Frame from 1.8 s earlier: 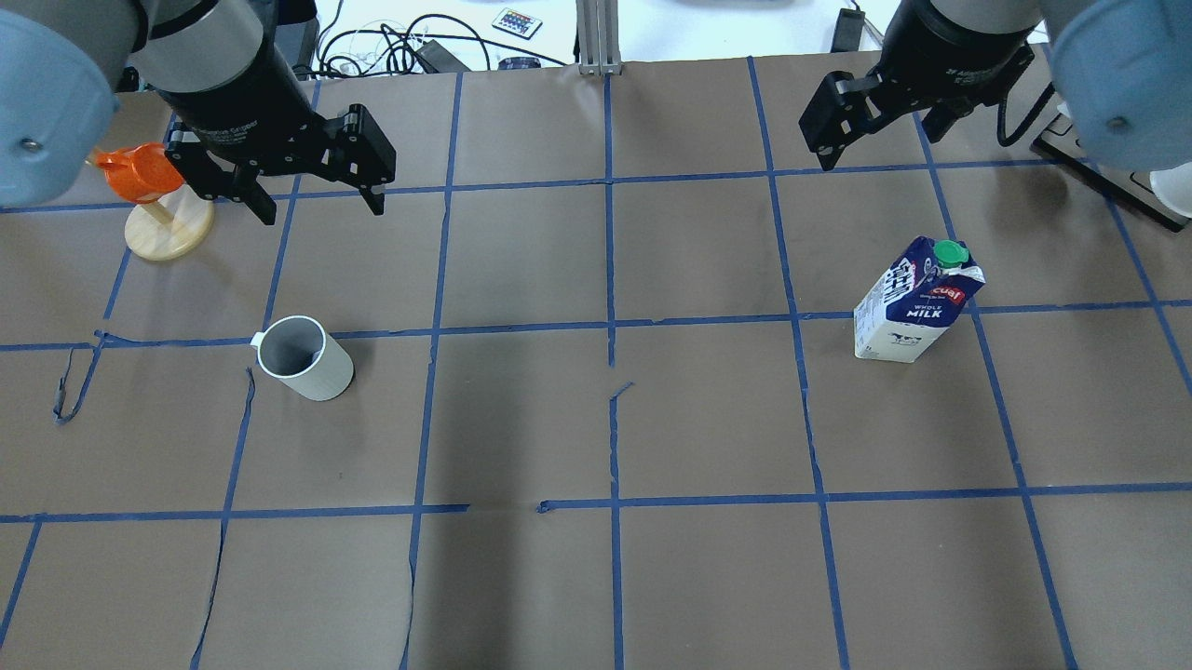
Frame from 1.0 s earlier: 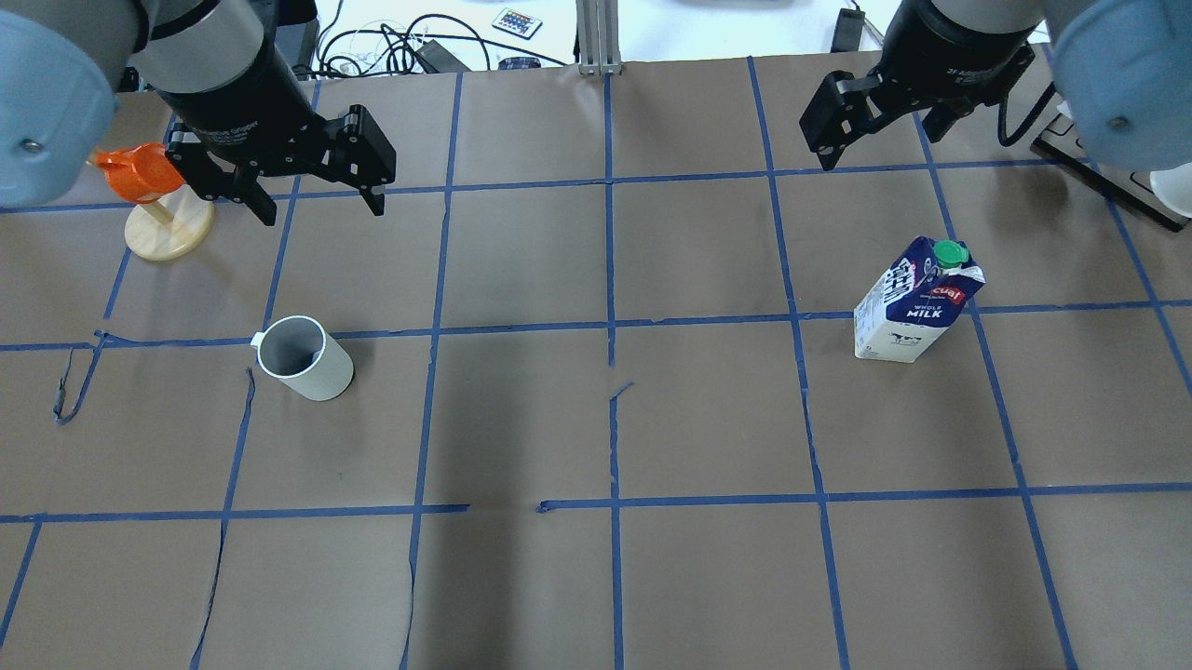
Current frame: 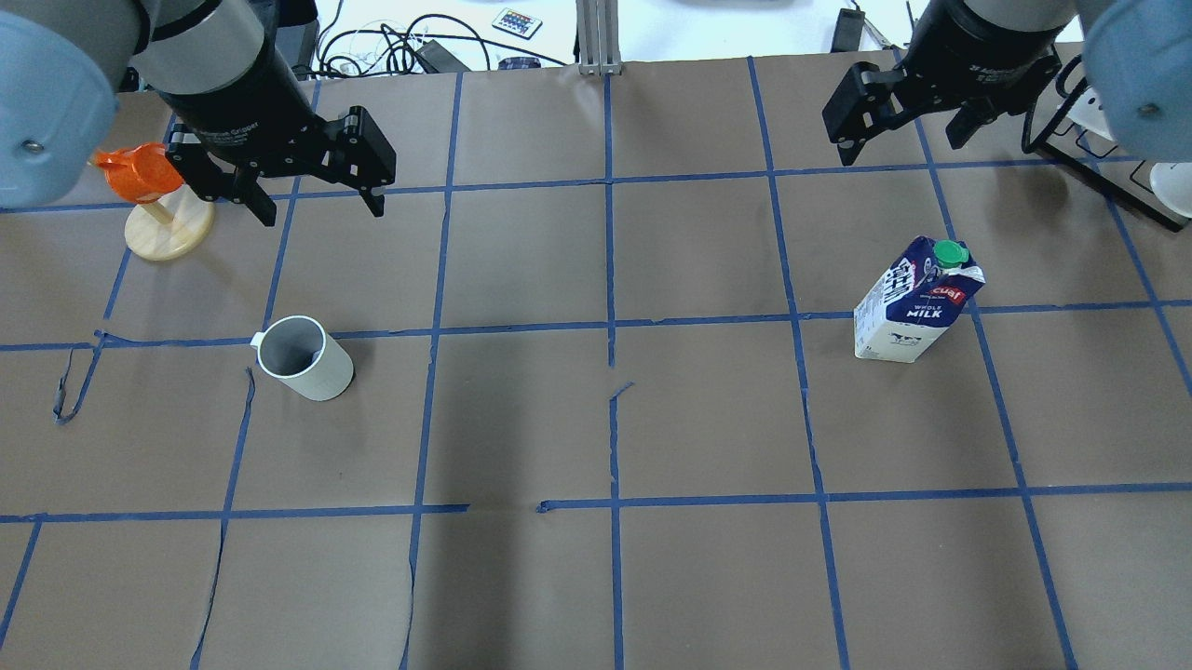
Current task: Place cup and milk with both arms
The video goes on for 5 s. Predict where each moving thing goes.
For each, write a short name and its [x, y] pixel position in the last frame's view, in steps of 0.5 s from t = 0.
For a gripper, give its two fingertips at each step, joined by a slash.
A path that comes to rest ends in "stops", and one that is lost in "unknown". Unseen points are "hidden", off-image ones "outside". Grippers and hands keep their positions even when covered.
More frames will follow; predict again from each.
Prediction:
white mug: [304, 357] [304, 357] [304, 357] [304, 357] [304, 357] [304, 357] [304, 357] [304, 357] [317, 334] [381, 344] [495, 388]
blue and white milk carton: [915, 300] [915, 300] [915, 300] [915, 300] [915, 300] [915, 300] [915, 300] [915, 300] [915, 298] [894, 293] [852, 283]
robot's left gripper: [277, 218]/[376, 208] [277, 218]/[376, 208] [277, 218]/[376, 208] [275, 218]/[374, 208] [252, 240]/[344, 236] [285, 299]/[356, 309] [295, 337]/[359, 354] [319, 352]/[343, 359] [334, 330]/[338, 331] [392, 317]/[396, 317] [516, 365]/[520, 366]
robot's right gripper: [848, 154]/[949, 139] [853, 152]/[954, 139] [853, 152]/[954, 139] [856, 142]/[958, 129] [924, 166]/[1019, 164] [928, 224]/[1013, 225] [908, 268]/[988, 270] [906, 273]/[981, 274] [922, 279]/[954, 279] [917, 258]/[940, 258] [862, 250]/[885, 248]

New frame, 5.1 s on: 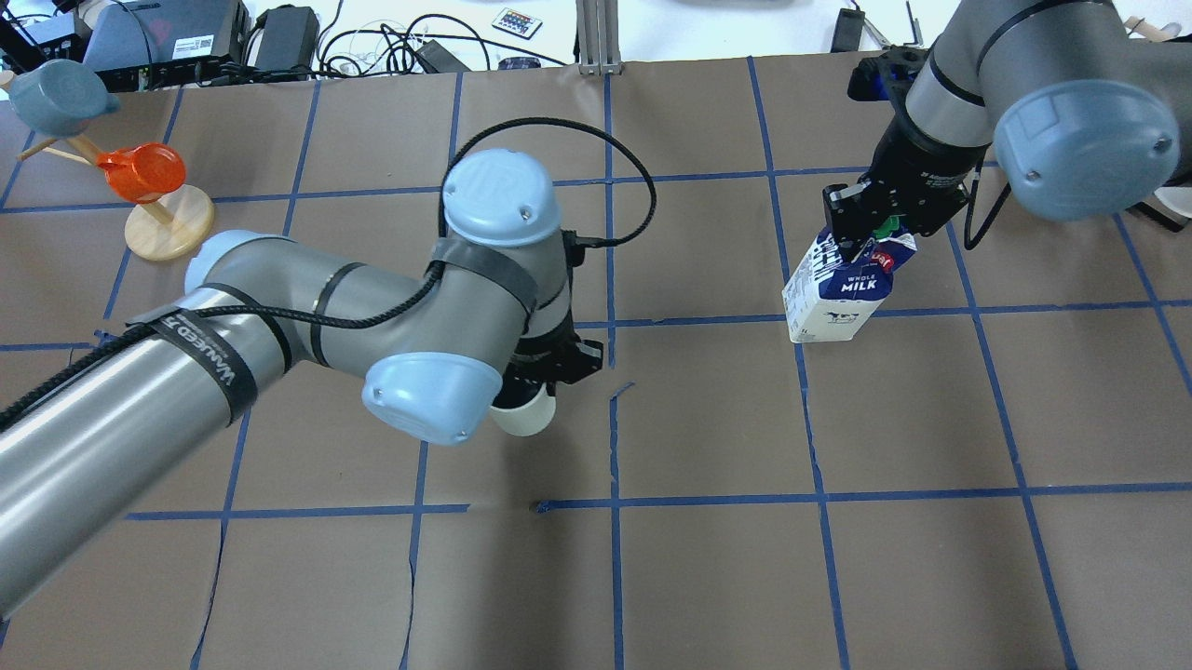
white mug: [518, 396] [579, 398] [611, 328] [588, 286] stops
blue and white milk carton: [844, 281] [826, 294] [811, 301] [805, 303] [805, 303] [803, 307] [797, 312] [725, 301] [699, 287] [676, 273] [669, 267]
robot's left gripper: [540, 382]/[544, 382] [611, 398]/[615, 398] [652, 312]/[655, 312] [616, 273]/[619, 273] [613, 273]/[617, 272] [614, 273]/[627, 272] [521, 192]/[581, 184] [392, 161]/[472, 148] [271, 212]/[366, 204] [238, 216]/[335, 205] [236, 209]/[334, 199]
robot's right gripper: [851, 252]/[874, 251] [832, 264]/[856, 263] [813, 272]/[837, 272] [806, 274]/[830, 274] [806, 274]/[829, 274] [805, 276]/[829, 276] [800, 283]/[824, 283] [725, 275]/[748, 276] [677, 255]/[702, 255] [663, 238]/[690, 237] [652, 235]/[696, 235]

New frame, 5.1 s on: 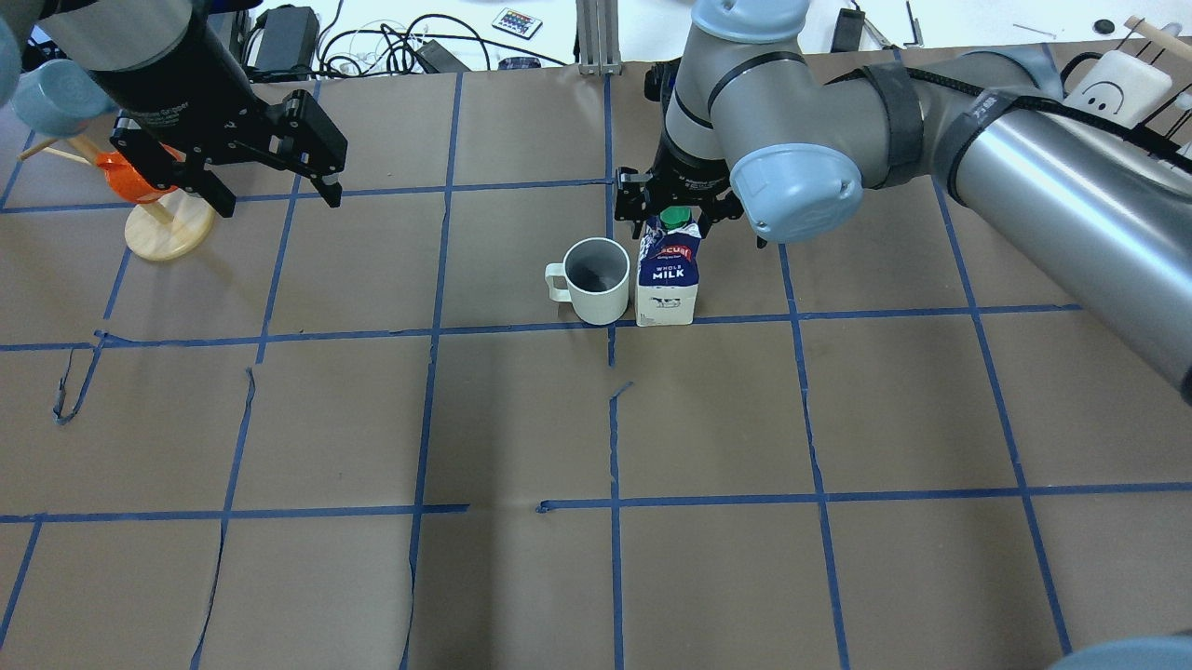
robot's right gripper: [646, 228]/[700, 228] [674, 136]/[753, 145] [805, 104]/[897, 109] [831, 121]/[937, 121] [837, 133]/[942, 131] [841, 137]/[946, 135] [842, 139]/[948, 136] [864, 142]/[971, 131] stops

